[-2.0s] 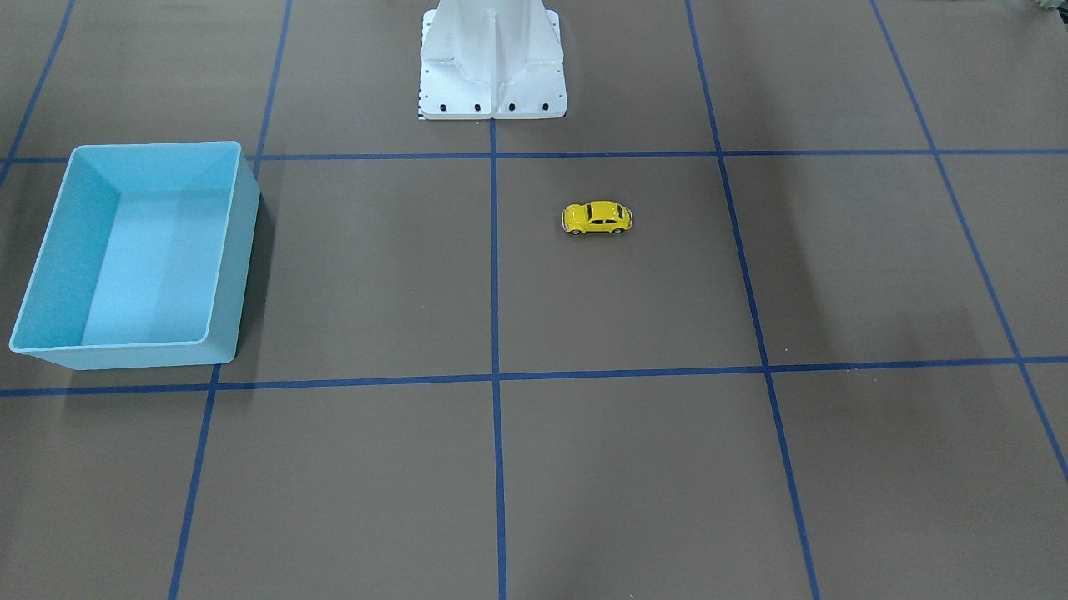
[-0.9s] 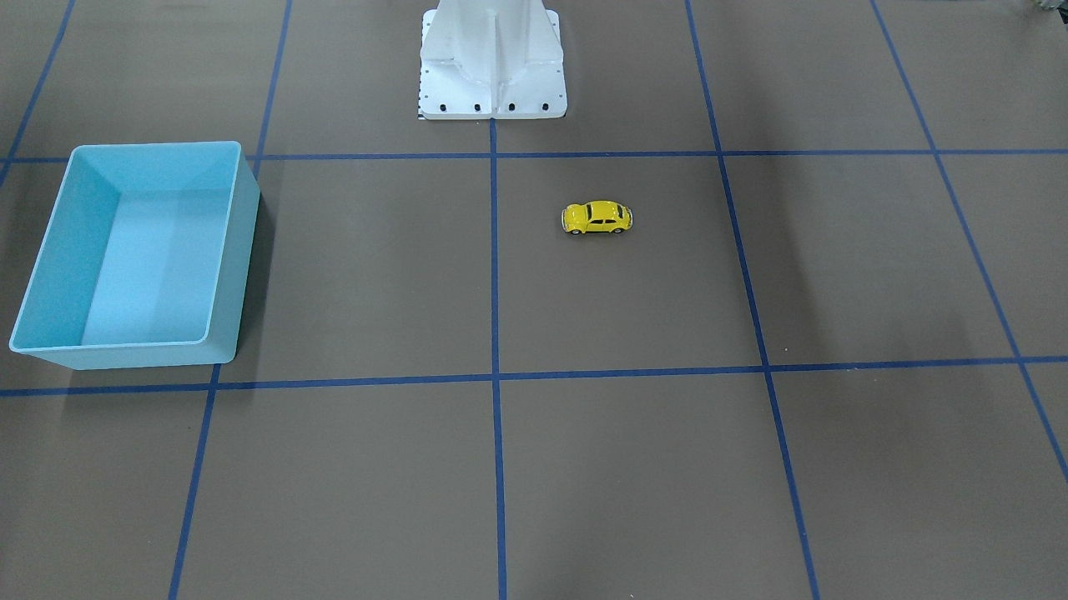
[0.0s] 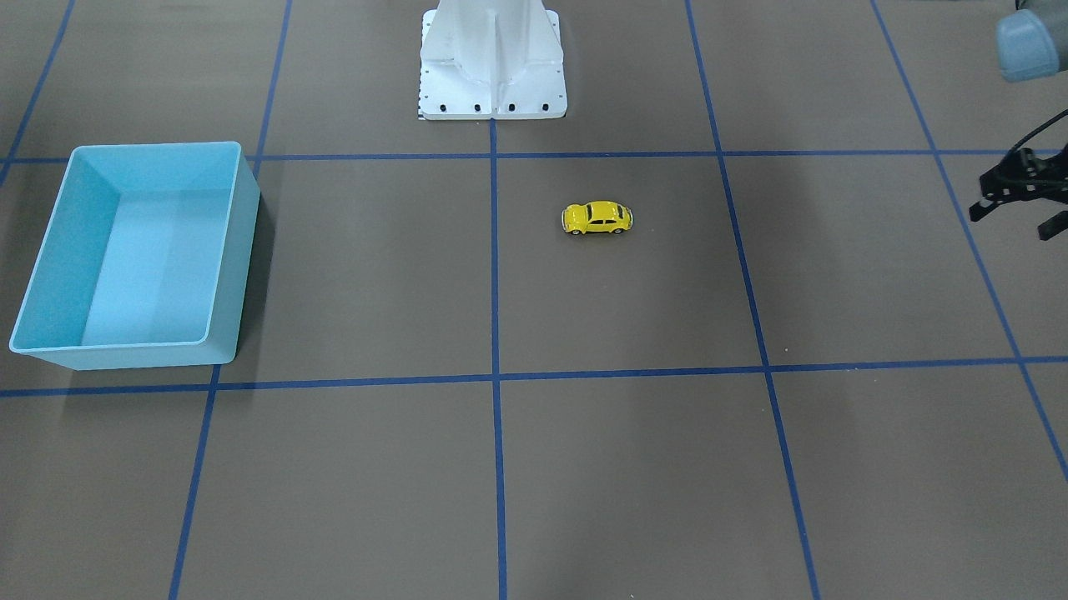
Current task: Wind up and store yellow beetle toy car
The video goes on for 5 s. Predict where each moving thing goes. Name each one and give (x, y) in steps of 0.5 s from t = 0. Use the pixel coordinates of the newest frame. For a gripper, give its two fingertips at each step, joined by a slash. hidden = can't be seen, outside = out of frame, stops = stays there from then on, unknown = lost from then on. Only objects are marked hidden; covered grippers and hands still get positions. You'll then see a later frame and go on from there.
yellow beetle toy car: (597, 218) (597, 218) (597, 218) (597, 218) (597, 218) (597, 218) (597, 218) (597, 218) (602, 214) (612, 205) (648, 208)
robot's left gripper: (1034, 235)/(970, 217) (833, 263)/(781, 221) (712, 225)/(675, 175) (662, 215)/(644, 164) (619, 223)/(614, 176) (602, 223)/(597, 177) (592, 229)/(588, 188) (586, 235)/(582, 197) (583, 229)/(581, 204) (586, 222)/(584, 199) (640, 202)/(635, 179)

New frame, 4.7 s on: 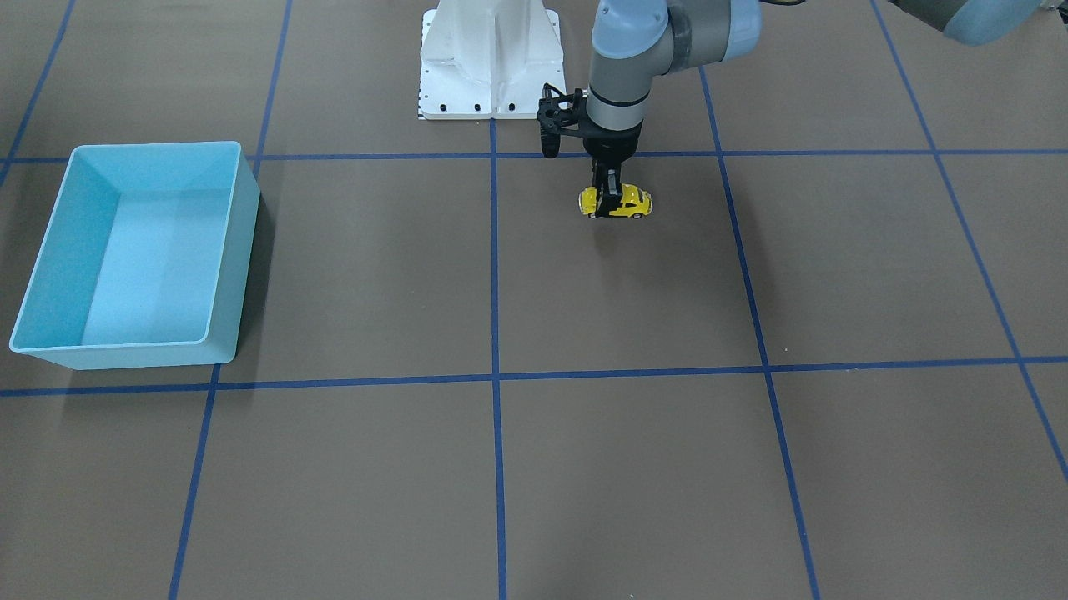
yellow beetle toy car: (616, 202) (671, 213) (726, 225) (728, 244) (720, 265) (717, 275) (722, 274) (729, 275) (737, 277) (751, 278) (766, 280)
robot's left gripper: (599, 213)/(597, 189) (672, 202)/(668, 179) (715, 233)/(712, 209) (720, 278)/(716, 252) (703, 287)/(700, 261) (699, 285)/(697, 259) (706, 281)/(704, 256) (714, 284)/(712, 259) (722, 285)/(720, 259) (737, 288)/(734, 262) (750, 290)/(747, 265)

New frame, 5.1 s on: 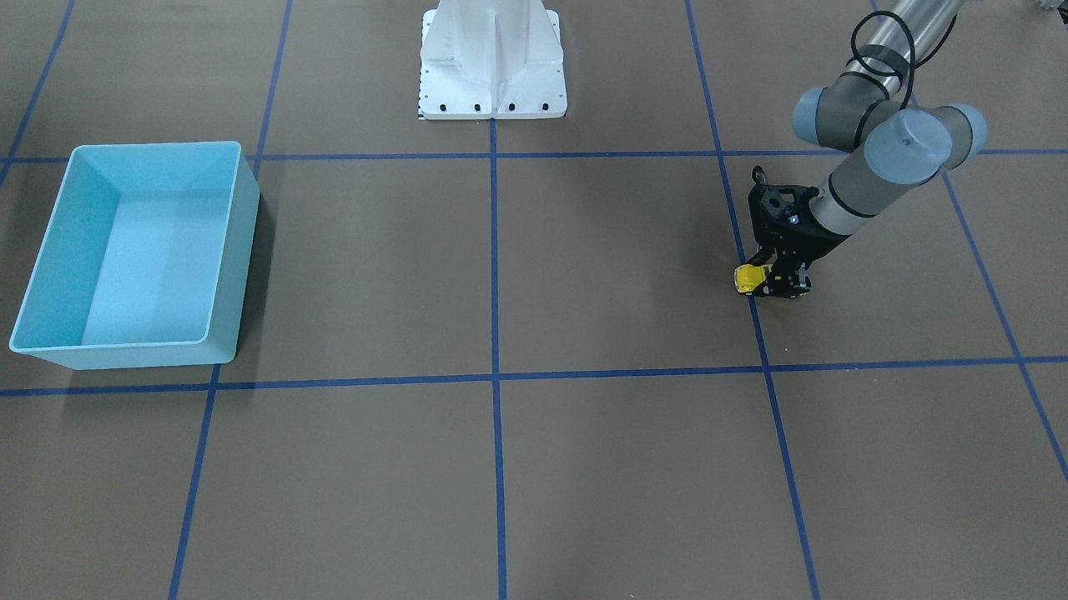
yellow beetle toy car: (769, 280) (778, 278) (786, 276) (793, 275) (801, 273) (807, 273) (809, 273) (811, 273) (813, 273) (744, 269) (577, 264)
robot's left gripper: (753, 291)/(750, 266) (764, 289)/(760, 263) (770, 287)/(766, 261) (780, 285)/(775, 260) (787, 283)/(783, 258) (791, 284)/(786, 259) (793, 284)/(789, 259) (795, 285)/(791, 261) (800, 283)/(796, 259) (811, 290)/(801, 248) (857, 301)/(839, 253)

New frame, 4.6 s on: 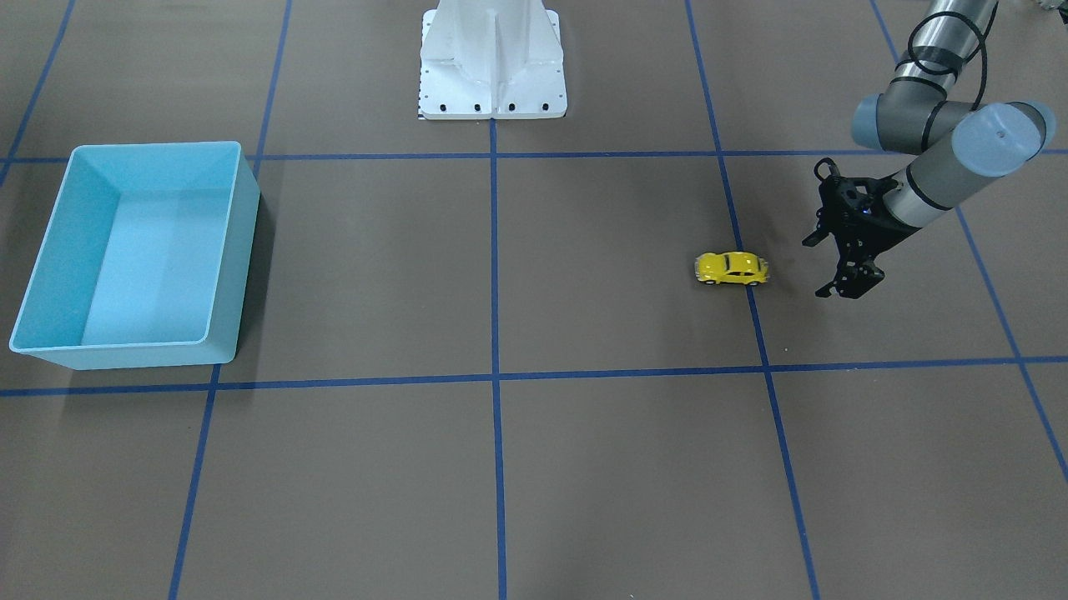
yellow beetle toy car: (733, 268) (551, 263) (368, 257) (292, 255) stops
robot's left gripper: (815, 292)/(805, 247) (867, 303)/(848, 254) (972, 309)/(932, 261) outside/(1032, 254) outside outside stops
robot's right gripper: outside outside outside outside outside (248, 216)/(186, 270) (328, 183)/(300, 236) (320, 193)/(307, 244) (313, 199)/(303, 248) (308, 206)/(299, 253) (308, 214)/(303, 259)

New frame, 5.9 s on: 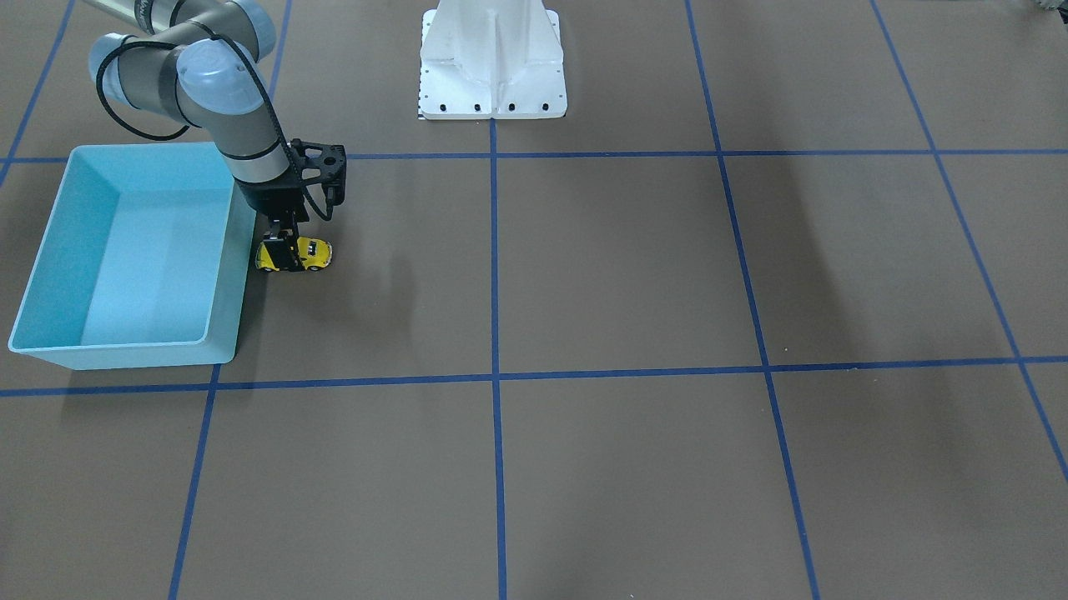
yellow beetle toy car: (294, 255) (294, 255) (286, 241) (278, 226) (207, 196) (127, 189) (119, 231) (145, 247) (163, 251) (178, 250) (180, 250)
robot's right gripper: (300, 227)/(295, 271) (305, 236)/(301, 269) (315, 233)/(313, 256) (329, 218)/(325, 243) (223, 176)/(219, 204) (134, 171)/(129, 197) (134, 228)/(130, 254) (167, 237)/(164, 262) (188, 229)/(185, 255) (174, 204)/(167, 253) (61, 192)/(8, 245)

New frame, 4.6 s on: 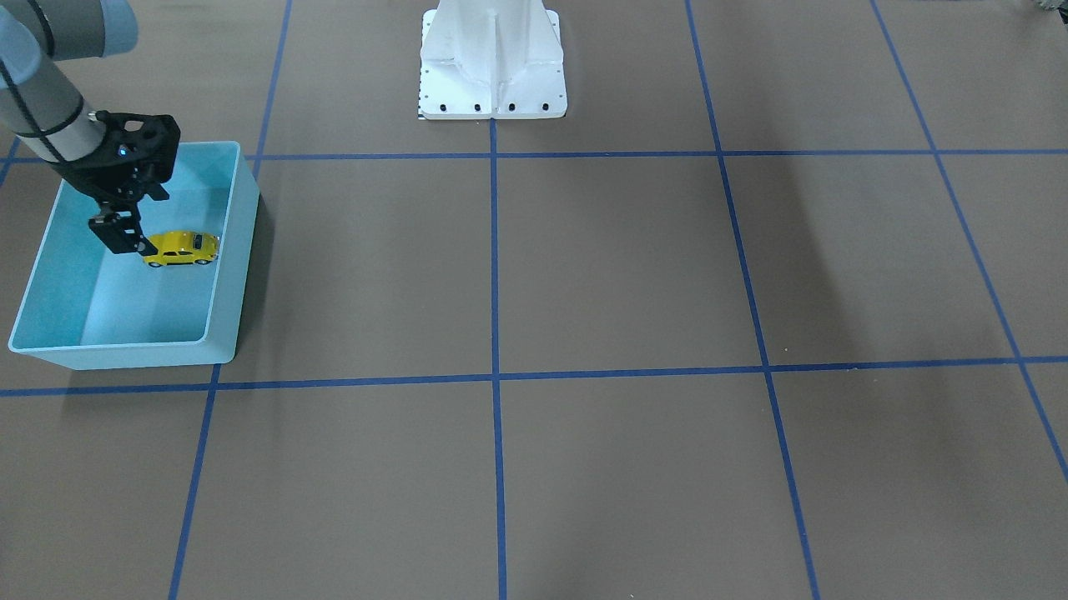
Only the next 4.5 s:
robot's right gripper: (164, 202)/(154, 252) (40, 193)/outside outside outside outside outside stops

